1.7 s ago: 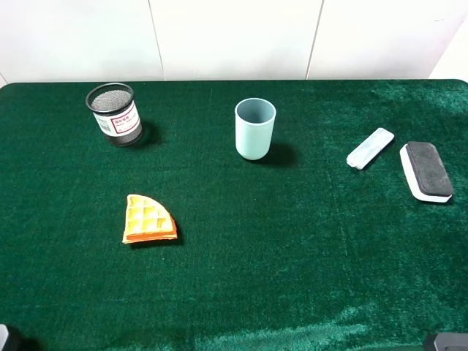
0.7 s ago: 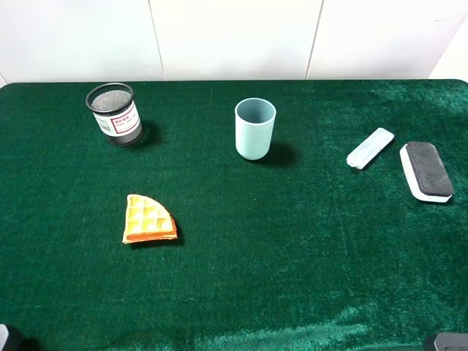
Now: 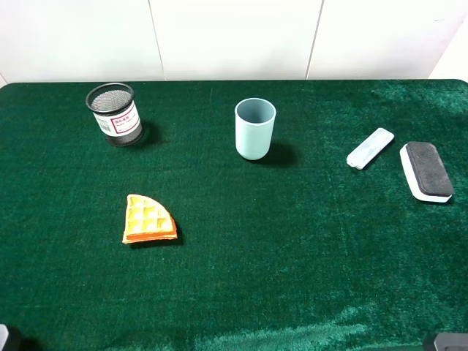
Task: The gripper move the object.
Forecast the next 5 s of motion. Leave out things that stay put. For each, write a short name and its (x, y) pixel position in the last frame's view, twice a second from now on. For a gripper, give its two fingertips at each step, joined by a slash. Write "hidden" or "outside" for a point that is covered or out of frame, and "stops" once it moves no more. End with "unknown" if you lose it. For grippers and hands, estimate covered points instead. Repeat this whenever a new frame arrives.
black robot gripper: outside outside outside outside outside outside (132, 112)/(94, 95) (142, 122)/(108, 106) (150, 129)/(123, 116) (140, 123)/(135, 120) (140, 120)/(135, 117)

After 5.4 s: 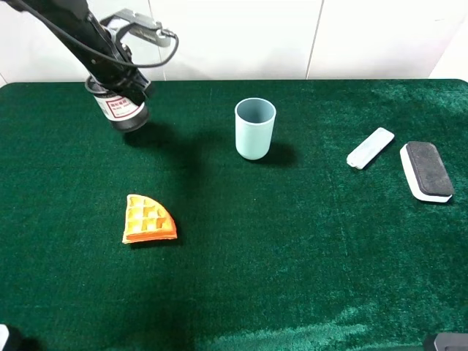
black mesh pen holder: (118, 101) (106, 85) (127, 68) (156, 58) (204, 65) (257, 88) (283, 122) (287, 153) (284, 167) (286, 175) (286, 175)
black robot gripper: (140, 106)/(135, 103) (132, 89)/(127, 86) (154, 75)/(150, 72) (184, 66)/(180, 64) (233, 74)/(228, 71) (287, 100)/(282, 97) (309, 139)/(305, 135) (308, 172)/(304, 168) (306, 185)/(298, 177) (313, 193)/(287, 167) (324, 186)/(290, 150)

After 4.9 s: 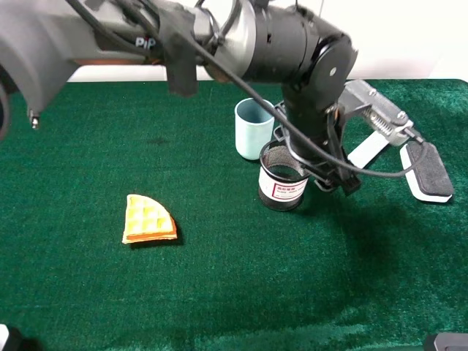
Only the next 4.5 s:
black robot gripper: (319, 191)/(286, 156) (341, 166)/(301, 125) (363, 127)/(307, 77) (337, 81)/(268, 31) (270, 69)/(203, 12) outside outside outside outside outside

